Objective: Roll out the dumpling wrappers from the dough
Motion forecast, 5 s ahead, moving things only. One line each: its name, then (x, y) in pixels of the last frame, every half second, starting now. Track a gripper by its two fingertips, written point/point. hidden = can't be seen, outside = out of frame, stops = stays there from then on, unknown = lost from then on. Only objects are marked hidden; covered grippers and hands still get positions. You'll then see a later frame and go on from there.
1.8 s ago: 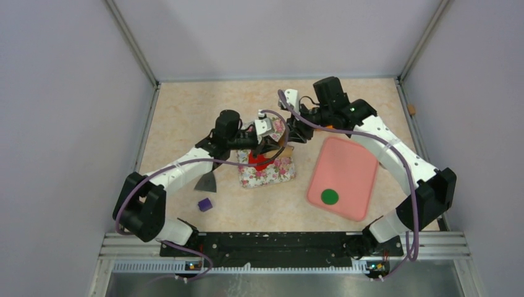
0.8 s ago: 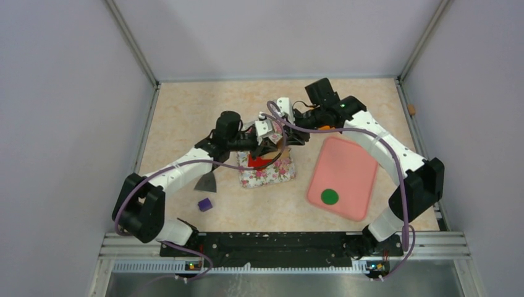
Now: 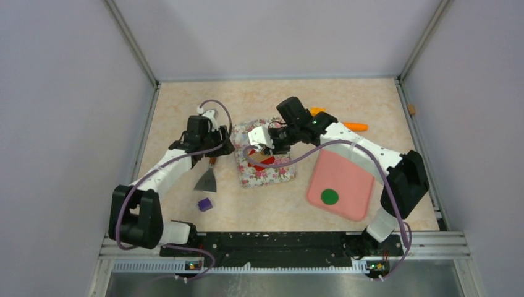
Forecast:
wooden roller: (262, 149) (257, 152) (254, 148) (250, 143) (250, 143) (250, 142) (251, 140) (254, 144) (259, 154) (261, 158) (256, 149)
robot's left gripper: (222, 151)/(234, 149) (232, 159)/(240, 156) (234, 156)/(241, 154) (230, 156)/(237, 153) (234, 153)/(234, 153) stops
robot's right gripper: (265, 153)/(264, 146) (262, 156)/(259, 150) (257, 153)/(254, 147) (253, 148)/(251, 142) (254, 147)/(252, 141) (253, 145)/(251, 138) (253, 136)/(251, 130) (266, 144)/(265, 137) (269, 159)/(266, 153) (273, 167)/(270, 161) (260, 149)/(258, 142)

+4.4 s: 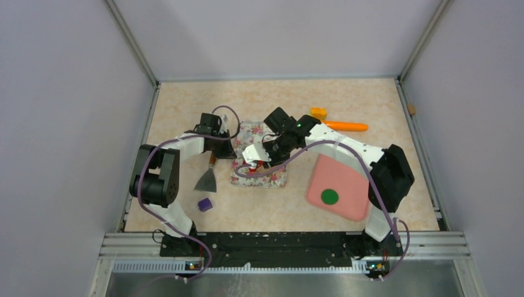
wooden roller: (262, 160) (257, 151) (255, 153) (260, 164) (265, 163) (263, 159) (261, 154) (257, 145) (254, 139) (254, 135) (270, 141)
robot's right gripper: (272, 165)/(269, 159) (263, 154)/(262, 147) (260, 160)/(258, 153) (262, 169)/(260, 162) (260, 153)/(259, 146) (261, 155)/(261, 148) (266, 168)/(265, 162) (256, 144)/(256, 137) (256, 147)/(255, 141) (255, 132)/(254, 126) (268, 128)/(269, 121)

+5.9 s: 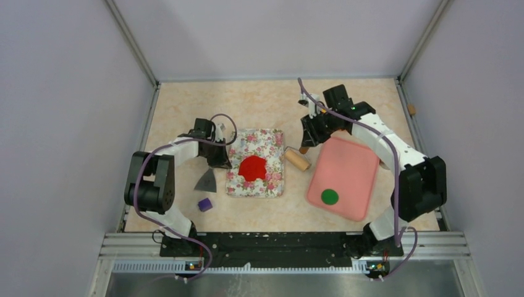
metal ring cutter: (389, 159) hidden hidden hidden (389, 159) (389, 159) (389, 159) (390, 159) (390, 157) (350, 142) (288, 126)
robot's left gripper: (231, 167)/(231, 167) (231, 168)/(231, 168) (232, 168)/(232, 168) (233, 168)/(233, 168) (231, 168)/(236, 168) (228, 141)/(236, 142) (229, 142)/(237, 142) (229, 143)/(236, 144) (228, 144)/(236, 144) (229, 143)/(237, 143) (244, 128)/(251, 128)
robot's right gripper: (303, 145)/(308, 142) (300, 145)/(304, 143) (300, 136)/(312, 128) (300, 124)/(313, 114) (311, 102)/(329, 89) (369, 139)/(388, 137) (401, 152)/(414, 152) (400, 156)/(410, 157) (397, 160)/(400, 160) (386, 132)/(387, 132) (285, 119)/(286, 119)

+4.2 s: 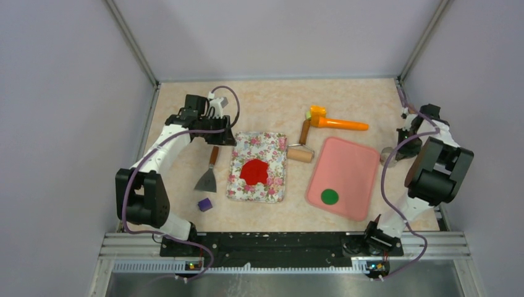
metal ring cutter: (389, 157) (318, 129) (270, 133) (261, 137) (259, 149) (254, 166) (253, 169) stops
robot's left gripper: (229, 143)/(236, 144) (231, 138)/(239, 138) (249, 130)/(257, 130) (254, 135)/(256, 134) (252, 153)/(252, 153) (246, 166)/(246, 166) (245, 169)/(245, 169) stops
robot's right gripper: (398, 159)/(398, 159) (337, 116)/(337, 116) (270, 133)/(270, 133) (269, 134)/(269, 134) (268, 153)/(268, 153) (262, 164)/(262, 164) (261, 166)/(261, 166) (261, 168)/(261, 168) (255, 168)/(260, 166) (259, 168)/(259, 168) (259, 169)/(260, 168)

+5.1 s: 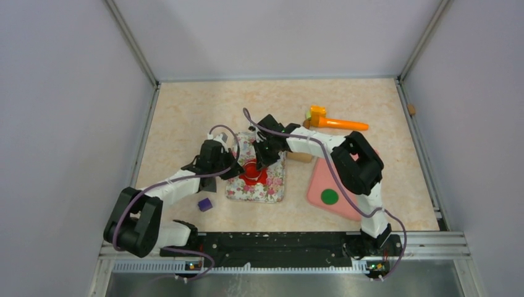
metal ring cutter: (252, 171) (256, 169) (256, 169) (256, 169) (256, 169) (256, 169) (257, 163) (258, 147) (303, 126) (379, 142) (379, 140)
robot's left gripper: (244, 173)/(244, 173) (248, 172)/(248, 172) (249, 169)/(249, 169) (249, 172)/(249, 172) (249, 171)/(249, 171) (249, 170)/(249, 170) (235, 168)/(245, 165) (208, 151)/(218, 148) (212, 143)/(222, 142) (218, 141)/(228, 142) (218, 144)/(228, 145)
robot's right gripper: (260, 169)/(260, 169) (262, 169)/(263, 169) (263, 168)/(264, 168) (263, 165)/(264, 165) (263, 166)/(264, 165) (264, 168)/(264, 167) (265, 168)/(266, 168) (265, 158)/(265, 158) (313, 120)/(313, 120) (391, 145)/(391, 145) (389, 141)/(390, 141)

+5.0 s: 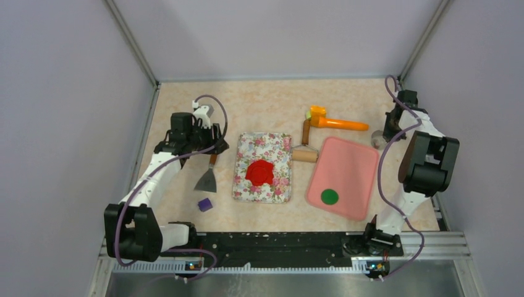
robot's left gripper: (218, 145)/(228, 146) (220, 142)/(230, 144) (232, 156)/(240, 160) (226, 167)/(235, 165) (233, 169)/(238, 167) (239, 166)/(239, 166) stops
robot's right gripper: (389, 141)/(389, 141) (382, 135)/(394, 137) (329, 129)/(346, 121) (272, 177)/(284, 160) (266, 181)/(279, 165) (266, 184)/(280, 170) (266, 181)/(280, 170) (269, 177)/(281, 168) (273, 172)/(281, 165) (264, 178)/(276, 167) (266, 175)/(276, 166)

